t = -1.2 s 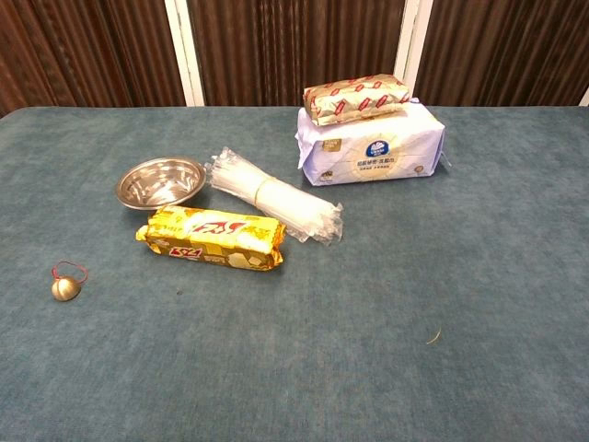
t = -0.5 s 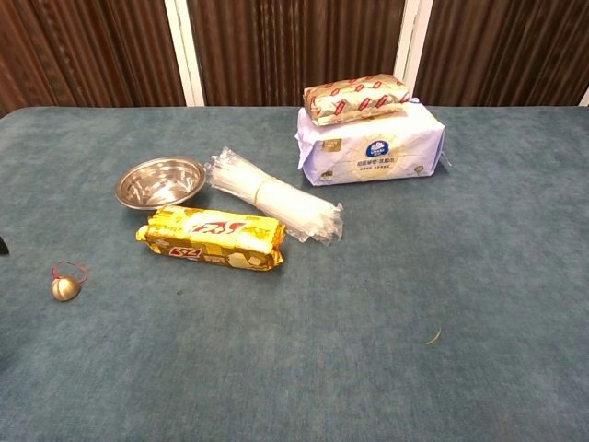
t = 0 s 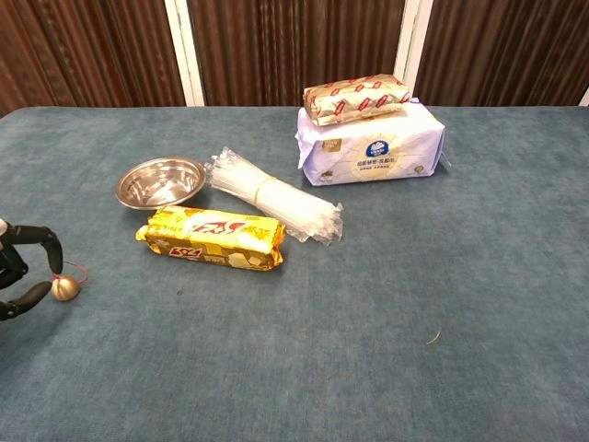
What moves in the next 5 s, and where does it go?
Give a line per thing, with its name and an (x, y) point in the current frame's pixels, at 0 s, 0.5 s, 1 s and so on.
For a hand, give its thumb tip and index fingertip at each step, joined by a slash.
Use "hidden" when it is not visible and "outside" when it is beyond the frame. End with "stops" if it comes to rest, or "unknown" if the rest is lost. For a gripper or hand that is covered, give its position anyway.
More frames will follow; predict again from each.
small brass bell with red string: (66, 287) (66, 287) (67, 288) (67, 288) (64, 282) (61, 270) (64, 259) (72, 267) (77, 283) (78, 288) (78, 288)
left robot hand: (50, 285)/(58, 273) (57, 284)/(64, 273) (59, 284)/(63, 275) (60, 283)/(61, 277) (57, 277)/(56, 271) (53, 266)/(51, 260) (55, 253)/(52, 247) (63, 262)/(62, 256) (68, 276)/(81, 249) (64, 279)/(98, 222) outside

